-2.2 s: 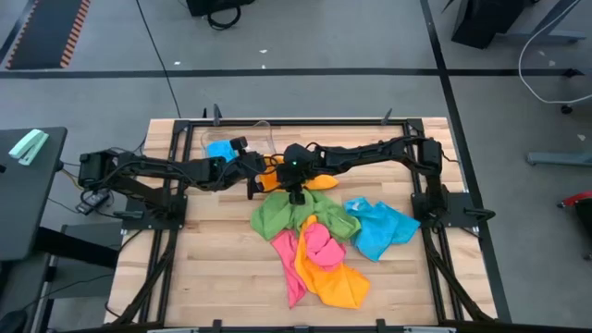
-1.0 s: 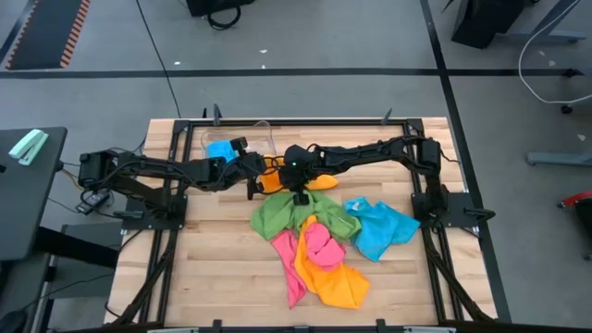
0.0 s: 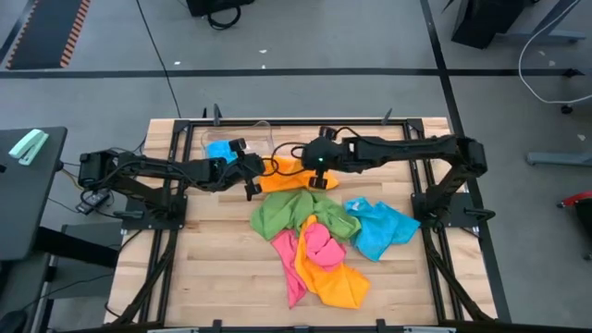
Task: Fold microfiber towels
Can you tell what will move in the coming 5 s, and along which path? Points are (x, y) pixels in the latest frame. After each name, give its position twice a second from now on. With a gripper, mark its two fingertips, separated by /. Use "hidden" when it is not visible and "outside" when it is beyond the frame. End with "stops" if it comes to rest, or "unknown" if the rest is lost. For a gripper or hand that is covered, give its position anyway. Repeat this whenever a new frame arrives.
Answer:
orange microfiber towel: (292, 174) (292, 173) (289, 175) (286, 191) (302, 173) (319, 143) (328, 115) (315, 167) (316, 170) stops
robot's left gripper: (261, 158)/(261, 159) (261, 158)/(261, 159) (248, 154)/(249, 155) (243, 160)/(244, 161) (274, 143)/(275, 144) (288, 104)/(289, 104) (306, 115)/(306, 116) (294, 160)/(294, 162) (284, 187)/(283, 188) (272, 194)/(272, 195) (271, 205)/(271, 206)
robot's right gripper: (308, 157)/(309, 155) (320, 150)/(321, 147) (322, 166)/(323, 163) (328, 167)/(328, 164) (347, 149)/(348, 146) (363, 111)/(365, 109) (346, 116)/(347, 114) (347, 179)/(347, 176) (358, 190)/(357, 184) (340, 172)/(340, 163) (342, 168)/(345, 159)

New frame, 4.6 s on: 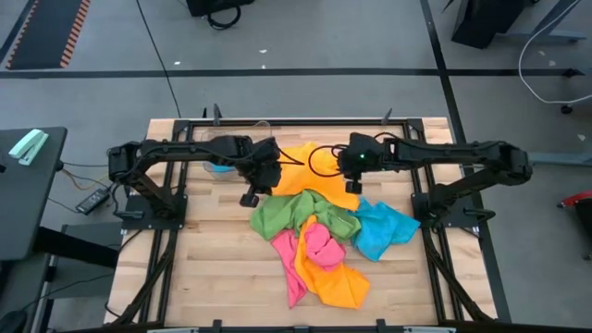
robot's left gripper: (271, 195)/(271, 196) (272, 206)/(271, 207) stops
robot's right gripper: (337, 169)/(337, 161) (340, 169)/(343, 160) (334, 161)/(336, 152) (339, 161)/(337, 153) (333, 163)/(331, 156) (331, 156)/(330, 153) (327, 162)/(328, 152) (328, 164)/(329, 155) (332, 166)/(333, 158) (334, 164)/(334, 163) (342, 160)/(342, 160)

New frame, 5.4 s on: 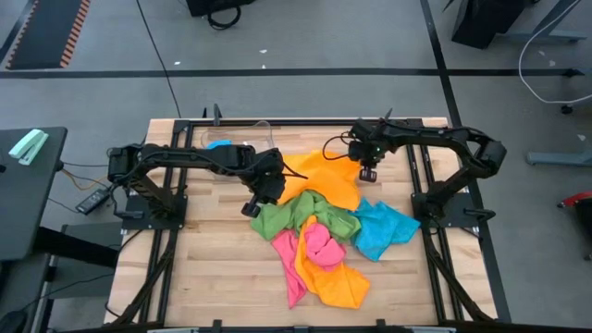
orange microfiber towel: (320, 177) (335, 174) (338, 167) (340, 164) (340, 164) (340, 163) (340, 163) (340, 163) (339, 163) (332, 161) (325, 158)
robot's left gripper: (277, 204)/(276, 205) (289, 191)/(289, 191) (289, 185)/(289, 185) (290, 191)/(289, 194) (305, 164)/(303, 172) (301, 179)/(299, 184) (290, 195)/(289, 196) (276, 195)/(275, 196) (270, 194)/(270, 195) stops
robot's right gripper: (363, 164)/(363, 164) (379, 142)/(379, 142) (383, 130)/(384, 129) (385, 134)/(388, 128) (349, 151)/(353, 142) (324, 159)/(327, 151) (308, 153)/(311, 146) (306, 153)/(309, 146) (305, 155)/(305, 153) (292, 139)/(292, 139) (284, 131)/(284, 131)

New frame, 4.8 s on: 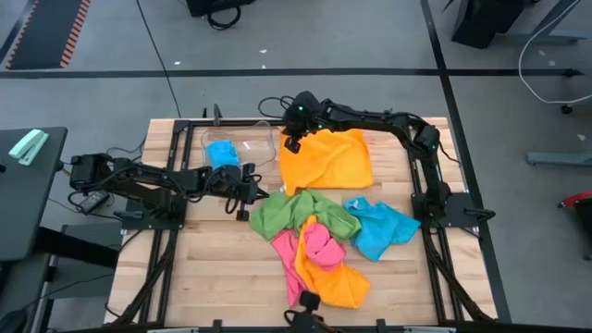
robot's right gripper: (283, 133)/(283, 133) (283, 135)/(284, 133) (287, 157)/(288, 150) (280, 186)/(280, 176) (280, 195)/(279, 185) (281, 194)/(280, 184) (281, 189)/(280, 186) (281, 184)/(281, 182) (279, 188)/(279, 185) stops

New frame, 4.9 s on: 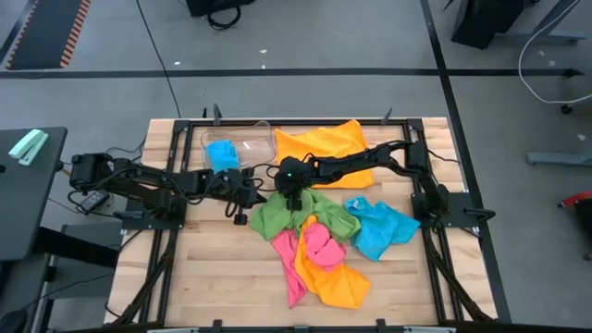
robot's left gripper: (267, 200)/(267, 202) (267, 201)/(267, 202) (267, 201)/(266, 202) (267, 201)/(266, 202) (275, 198)/(275, 199) (279, 202)/(279, 202) (279, 202)/(279, 202) (277, 199)/(277, 200) (281, 195)/(281, 201) (278, 196)/(278, 202) (276, 197)/(276, 203)
robot's right gripper: (280, 193)/(280, 185) (279, 193)/(279, 189) (280, 188)/(280, 186) (280, 183)/(280, 181) (281, 192)/(281, 190) (281, 191)/(282, 189) (287, 183)/(287, 181) (304, 181)/(305, 178) (299, 193)/(299, 188) (287, 207)/(287, 197) (289, 202)/(289, 193)

